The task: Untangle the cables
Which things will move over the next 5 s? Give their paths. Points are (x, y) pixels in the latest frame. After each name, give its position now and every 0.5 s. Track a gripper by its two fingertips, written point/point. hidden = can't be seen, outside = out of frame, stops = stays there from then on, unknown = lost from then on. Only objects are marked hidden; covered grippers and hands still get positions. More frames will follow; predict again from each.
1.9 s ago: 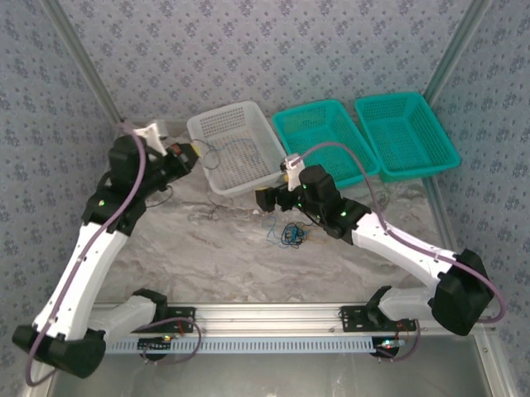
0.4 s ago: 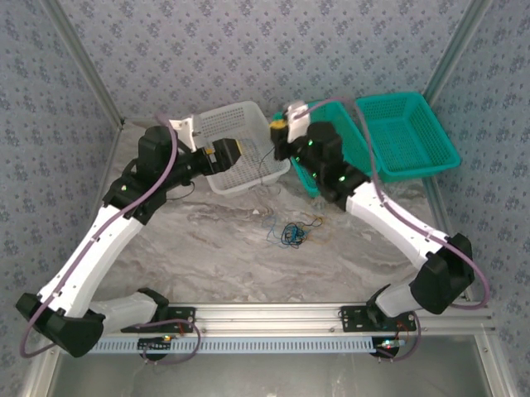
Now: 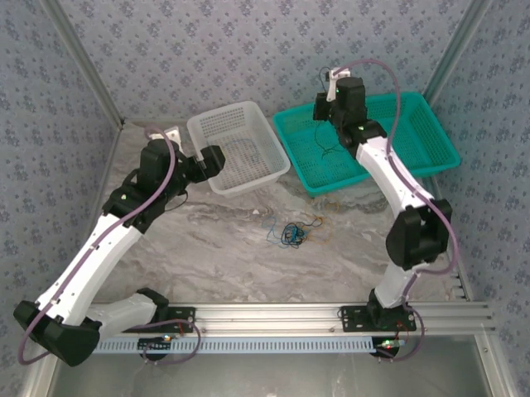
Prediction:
black cable: (325, 129) (323, 156) stops
yellow cable: (319, 224) (319, 224) (319, 224) (319, 224) (319, 224) (319, 224) (319, 224) (320, 221) (327, 203) (325, 184) (324, 175)
robot's left gripper: (189, 163)/(217, 152) (191, 167)/(220, 157) (207, 176)/(235, 167) (226, 188)/(253, 179) (231, 187)/(257, 179) (233, 186)/(259, 178) (238, 184)/(264, 176) (251, 191)/(277, 190) (266, 191)/(289, 193) (302, 189)/(321, 208) (318, 188)/(327, 200)
robot's right gripper: (321, 96)/(322, 96) (312, 127)/(342, 128) (324, 173)/(354, 180) (329, 218)/(345, 222) (326, 223)/(337, 225) (327, 223)/(336, 225) (334, 224)/(335, 224) (340, 212)/(340, 212) (349, 195)/(349, 196) (339, 182)/(339, 182) (332, 177)/(332, 177)

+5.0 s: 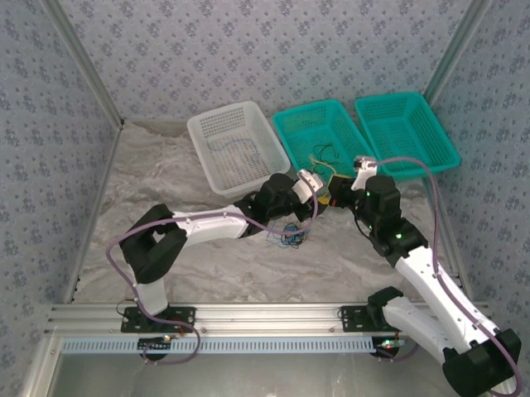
yellow cable: (324, 175) (327, 168) (332, 155) (346, 145) (373, 133) (368, 143) (372, 152) (387, 152) (400, 141) (408, 135) (398, 140)
robot's left gripper: (318, 188)/(327, 200) (324, 187)/(329, 192) (310, 207)/(315, 210) (302, 212)/(303, 212) (286, 205)/(293, 207) (275, 189)/(295, 194) (242, 183)/(271, 186) (215, 180)/(246, 180) (206, 185)/(238, 184) stops
robot's right gripper: (332, 177)/(332, 177) (335, 167)/(336, 167) (347, 148)/(348, 149) (366, 140)/(366, 140) (399, 126)/(400, 126) (380, 138)/(381, 138) (382, 142)/(383, 142) (400, 138)/(400, 138) (422, 113)/(422, 113) (430, 95)/(431, 96) (403, 124)/(429, 135)

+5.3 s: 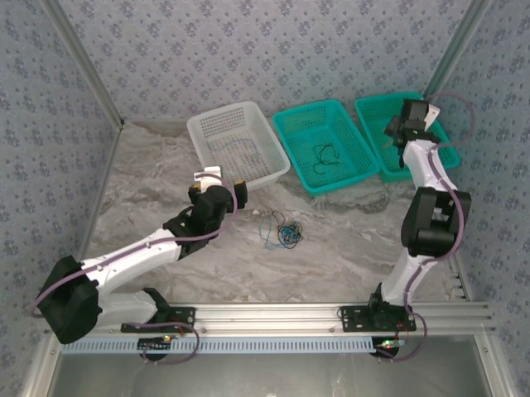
blue cable: (276, 234) (276, 234) (276, 234) (276, 234) (276, 234) (276, 234) (276, 234) (276, 234) (277, 234) (273, 225) (270, 219)
black cable: (287, 230) (287, 230) (287, 230) (287, 230) (287, 230) (287, 230) (287, 230) (287, 230) (286, 229) (282, 226) (277, 224)
tangled bundle of cables: (290, 234) (290, 234) (290, 234) (290, 234) (290, 234) (290, 234) (290, 234) (290, 234) (289, 234) (283, 232) (277, 230)
robot's left gripper: (206, 185)/(237, 182) (208, 186)/(238, 182) (214, 189)/(244, 186) (237, 195)/(265, 197) (249, 221)/(277, 221) (253, 238)/(277, 238) (256, 238)/(274, 239) (261, 242)/(269, 242) (263, 235)/(263, 235) (258, 219)/(258, 219) (261, 203)/(261, 203)
robot's right gripper: (399, 127)/(426, 142) (371, 143)/(398, 158) (340, 169)/(367, 179) (346, 189)/(373, 202) (343, 195)/(370, 207) (338, 197)/(366, 207) (338, 195)/(365, 206) (336, 195)/(364, 205) (339, 193)/(367, 204) (323, 202)/(349, 210) (290, 215)/(314, 211)

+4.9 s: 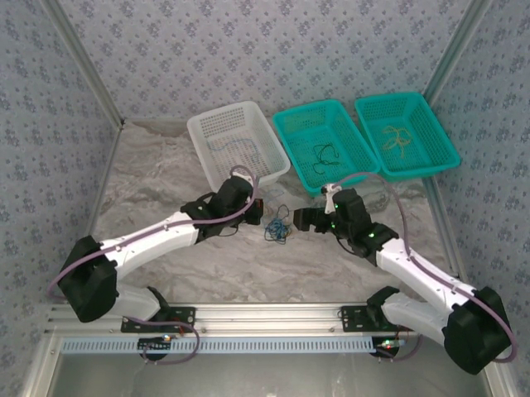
blue cable: (271, 220) (267, 214) (265, 210) (267, 207) (266, 199) (260, 182) (253, 165) (245, 153) (238, 144) (240, 145) (238, 149)
black cable: (279, 224) (271, 222) (267, 220) (269, 218) (271, 217) (273, 219) (275, 220) stops
tangled bundle of cables: (278, 231) (271, 228) (268, 226) (271, 223) (275, 222) (278, 224) (282, 226) stops
robot's left gripper: (260, 207)/(260, 207) (264, 192)/(264, 192) (268, 189)/(268, 189) (271, 182)/(271, 182) (269, 178)/(269, 178) (254, 163)/(254, 163) (237, 146)/(237, 146) (219, 132)/(219, 132) (225, 124)/(225, 124) (230, 122)/(230, 122) (217, 136)/(245, 131)
robot's right gripper: (296, 214)/(321, 212) (277, 215)/(298, 206) (263, 208)/(277, 201) (266, 197)/(274, 194) (271, 197)/(277, 196) (277, 211)/(284, 210) (284, 217)/(291, 216) (292, 219)/(303, 219) (288, 198)/(319, 199) (302, 196)/(333, 200) (301, 194)/(331, 199)

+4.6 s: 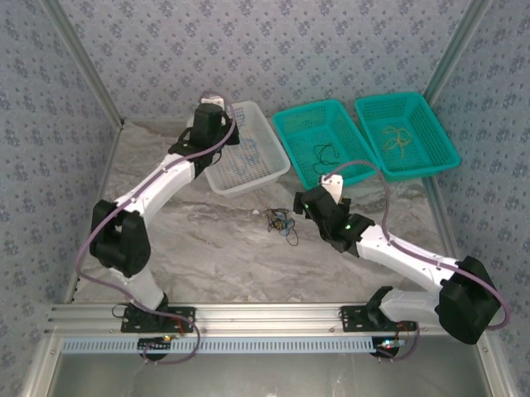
blue cable: (240, 145) (238, 150) (235, 155) stops
black cable: (277, 220) (277, 220) (277, 220) (277, 220) (277, 220) (277, 220) (277, 220) (284, 223) (292, 223) (298, 221) (298, 221)
tangled bundle of cables: (284, 225) (284, 225) (284, 225) (284, 225) (284, 225) (284, 225) (284, 225) (290, 228) (297, 228) (306, 227) (306, 228)
robot's left gripper: (229, 124)/(232, 124) (217, 136)/(245, 131) (234, 150)/(261, 151) (253, 190)/(277, 207) (263, 202)/(276, 217) (269, 205)/(277, 214) (273, 207)/(277, 212) (280, 214)/(280, 214) (290, 211)/(290, 211) (295, 207)/(295, 207) (296, 209)/(296, 209)
robot's right gripper: (303, 195)/(334, 199) (299, 194)/(329, 199) (292, 199)/(320, 204) (305, 197)/(331, 206) (308, 196)/(334, 207) (308, 196)/(334, 207) (308, 196)/(334, 207) (308, 196)/(334, 207) (309, 201)/(334, 211) (308, 206)/(329, 216) (304, 212)/(323, 222)

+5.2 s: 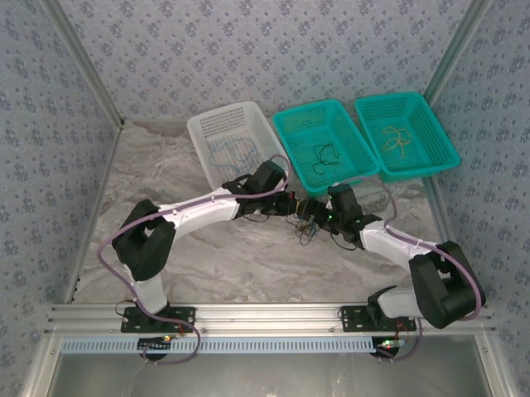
black cable: (298, 221) (297, 221) (297, 218) (292, 216) (280, 213) (268, 211) (259, 208) (265, 201) (264, 200) (261, 199) (226, 188)
tangled bundle of cables: (306, 228) (307, 229) (311, 232) (317, 233) (319, 234) (320, 234) (321, 235) (320, 236) hidden hidden hidden
robot's left gripper: (295, 208)/(295, 208) (293, 209)/(293, 209) (284, 204)/(284, 204) (266, 200)/(266, 200) (249, 196)/(249, 196) (211, 188)/(211, 188) (226, 187)/(226, 187) (247, 177)/(247, 177) (245, 176)/(245, 176) (243, 175)/(243, 175) (194, 172)/(194, 172)
robot's right gripper: (300, 209)/(319, 219) (302, 217)/(316, 223) (312, 222)/(319, 225) (318, 223)/(323, 225) (326, 223)/(331, 226) (333, 226)/(338, 229) (323, 214)/(344, 224) (302, 211)/(328, 215) (290, 222)/(309, 221) (297, 231)/(301, 230) (320, 229)/(321, 229)

